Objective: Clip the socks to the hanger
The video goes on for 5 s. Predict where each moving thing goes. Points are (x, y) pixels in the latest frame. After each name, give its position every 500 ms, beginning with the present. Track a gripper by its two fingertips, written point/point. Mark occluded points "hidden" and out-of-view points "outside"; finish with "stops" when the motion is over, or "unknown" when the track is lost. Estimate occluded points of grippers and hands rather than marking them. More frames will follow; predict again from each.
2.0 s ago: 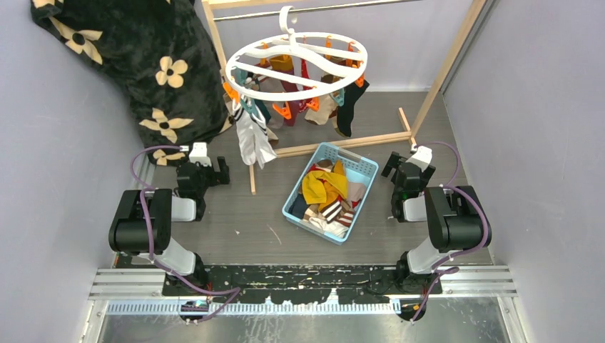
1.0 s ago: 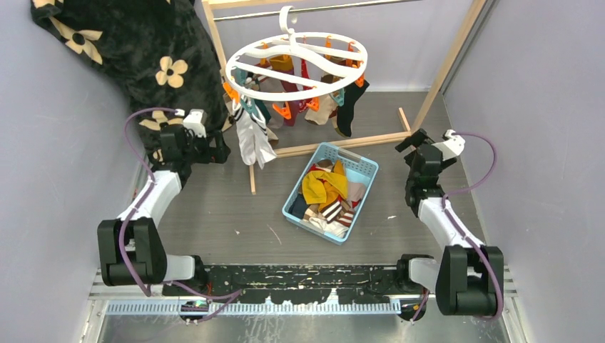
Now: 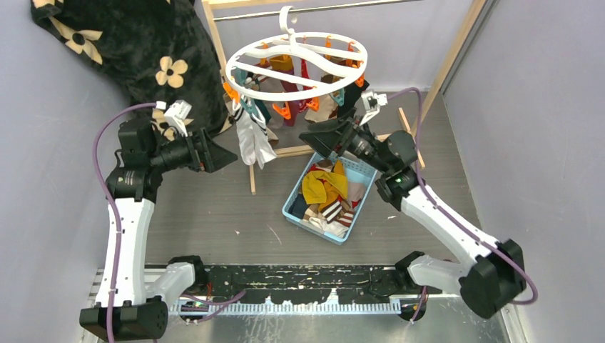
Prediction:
orange clip: (283, 111) (286, 109) (289, 109) (292, 108) (294, 106) (295, 106) (296, 106) (288, 111) (272, 114) (265, 114) (262, 114)
orange clip: (312, 104) (315, 102) (319, 100) (322, 99) (324, 99) (324, 100) (326, 103) (322, 98) (305, 105) (296, 111) (292, 112)
robot's left gripper: (219, 152)/(236, 155) (223, 155)/(237, 158) (223, 156)/(237, 158) (223, 156)/(237, 158) (222, 156)/(237, 160) (222, 157)/(237, 160) (222, 157)/(236, 160) (219, 152)/(235, 157) (213, 129)/(228, 135) (239, 114)/(257, 116) (252, 102)/(267, 105)
robot's right gripper: (300, 134)/(308, 125) (285, 124)/(290, 112) (280, 128)/(285, 115) (292, 128)/(299, 114) (298, 111)/(299, 99) (295, 114)/(292, 104) (293, 116)/(293, 113) (283, 121)/(284, 118) (267, 123)/(270, 121) (256, 122)/(260, 120) (255, 122)/(259, 120)

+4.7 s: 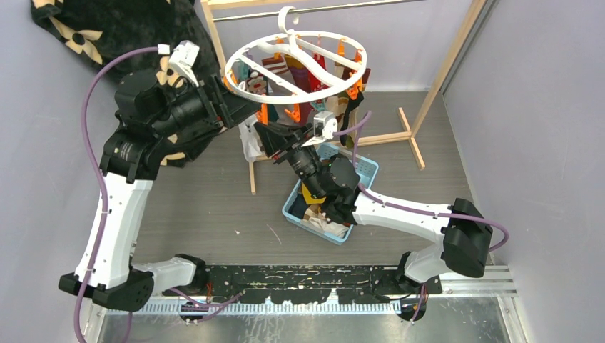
orange clip: (263, 115) (261, 114) (260, 114) (257, 118) (256, 120) stops
robot's left gripper: (244, 100)/(260, 104) (255, 103)/(268, 105) (258, 105)/(266, 104) (259, 103)/(262, 103) (256, 104)/(260, 104) stops
robot's right gripper: (255, 123)/(260, 121) (254, 123)/(258, 120) (252, 122)/(256, 120) (245, 137)/(271, 124) (307, 163)/(332, 159) (322, 193)/(341, 192) (322, 196)/(331, 197) (318, 197)/(325, 197) (313, 184)/(313, 184) (315, 185)/(327, 186) (308, 198)/(321, 198)

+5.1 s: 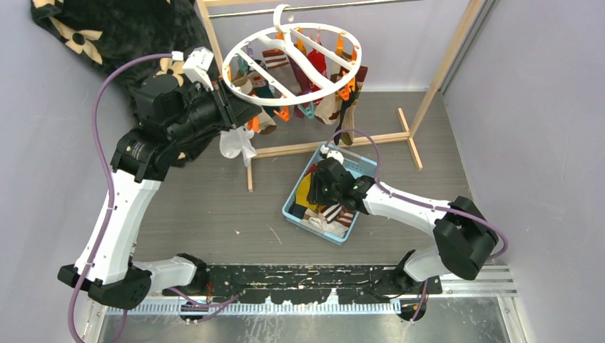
mustard yellow sock: (310, 190) (310, 183) (309, 176) (322, 189) (335, 207) (329, 214) (321, 218) stops
robot's right gripper: (309, 198)/(318, 198) (305, 180)/(305, 180) (301, 171)/(301, 171) (325, 160)/(325, 160) (327, 198)/(327, 198) (319, 218)/(319, 218) (306, 219)/(320, 226) (316, 223)/(336, 219) (317, 237)/(326, 211) (315, 241)/(315, 216) (314, 243)/(312, 223)

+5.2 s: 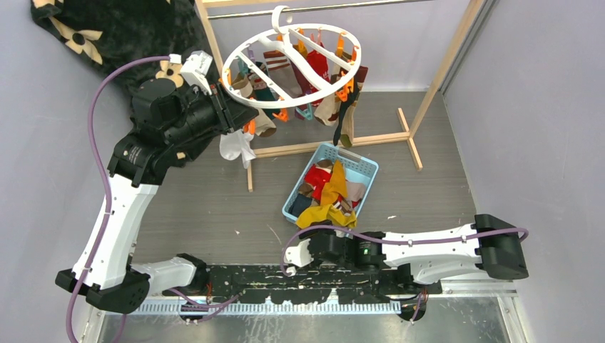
mustard yellow sock: (324, 217) (324, 217) (307, 205) (285, 189) (264, 174) (260, 169) (259, 167) (257, 165) (251, 162) (257, 154) (250, 143)
orange clip: (250, 125) (249, 125) (249, 127) (249, 129) (250, 131) (252, 129) (253, 128) (253, 126) (252, 124) (252, 120) (245, 114)
orange clip: (281, 115) (281, 115) (280, 116) (280, 118) (279, 119) (277, 119) (277, 115) (276, 112) (275, 111) (272, 111) (270, 108)
robot's left gripper: (252, 109)/(256, 110) (252, 110)/(256, 111) (252, 110)/(256, 111) (253, 113)/(257, 113) (251, 115)/(256, 115) (250, 114)/(254, 114) (253, 112)/(257, 112) (252, 111)/(257, 111) (252, 111)/(256, 111) (240, 112)/(260, 111) (236, 111)/(254, 110)
robot's right gripper: (314, 241)/(312, 224) (310, 232)/(309, 228) (304, 214)/(304, 213) (271, 172)/(272, 172) (257, 155)/(258, 154) (253, 148)/(254, 147) (252, 143)/(253, 142) (253, 139)/(254, 139) (249, 136)/(249, 136) (250, 135)/(253, 134) (262, 145)/(281, 134)

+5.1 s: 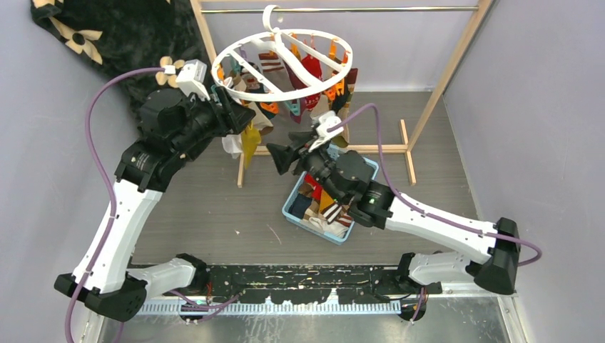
mustard yellow sock: (250, 141) (258, 145) (259, 143) (261, 143) (261, 143) (262, 143) (263, 143) (264, 144) (259, 145) (245, 148) (242, 144)
orange clip: (244, 113) (243, 110) (245, 110) (247, 111) (249, 111) (249, 110) (251, 111) (251, 110) (246, 108) (234, 105) hidden
orange clip: (269, 107) (275, 108) (278, 108) (280, 107) (282, 106) (282, 105) (282, 108) (282, 111) (276, 109) (263, 110) (254, 108)
robot's left gripper: (235, 111)/(253, 110) (228, 114)/(245, 114) (227, 119)/(244, 119) (228, 122)/(243, 122) (229, 123)/(244, 124) (227, 123)/(242, 124) (226, 122)/(241, 123) (226, 121)/(241, 122) (225, 120)/(240, 121) (229, 113)/(245, 113) (239, 109)/(256, 106)
robot's right gripper: (268, 143)/(288, 132) (271, 126)/(290, 117) (267, 124)/(281, 112) (272, 118)/(282, 108) (277, 114)/(280, 103) (279, 112)/(279, 101) (280, 109)/(279, 104) (284, 111)/(283, 107) (284, 114)/(284, 112) (261, 122)/(263, 119) (253, 116)/(256, 113)

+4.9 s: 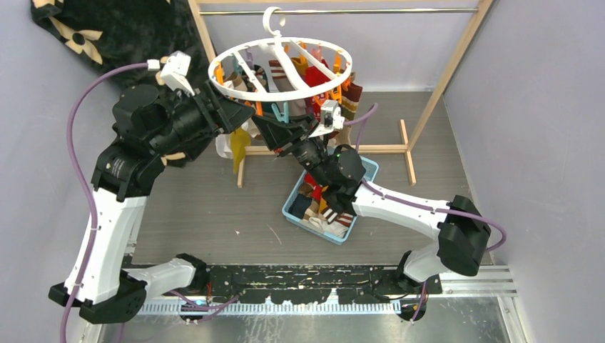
orange clip: (254, 108) (252, 108) (252, 109) (253, 110) (253, 108) (252, 106) (251, 105) (250, 103) (249, 101) (246, 100) (243, 100)
robot's left gripper: (237, 110)/(254, 107) (243, 105)/(260, 102) (250, 102)/(263, 101) (249, 99)/(257, 98) (246, 96)/(253, 96) (244, 97)/(251, 96) (245, 97)/(252, 97) (245, 98)/(252, 97) (244, 98)/(253, 98) (232, 98)/(248, 97) (236, 95)/(251, 94)
robot's right gripper: (253, 116)/(256, 113) (250, 115)/(254, 112) (249, 114)/(253, 111) (246, 116)/(252, 111) (254, 140)/(274, 126) (298, 165)/(323, 159) (252, 144)/(270, 133) (243, 118)/(255, 110) (244, 110)/(247, 108) (240, 108)/(244, 106) (238, 106)/(242, 104)

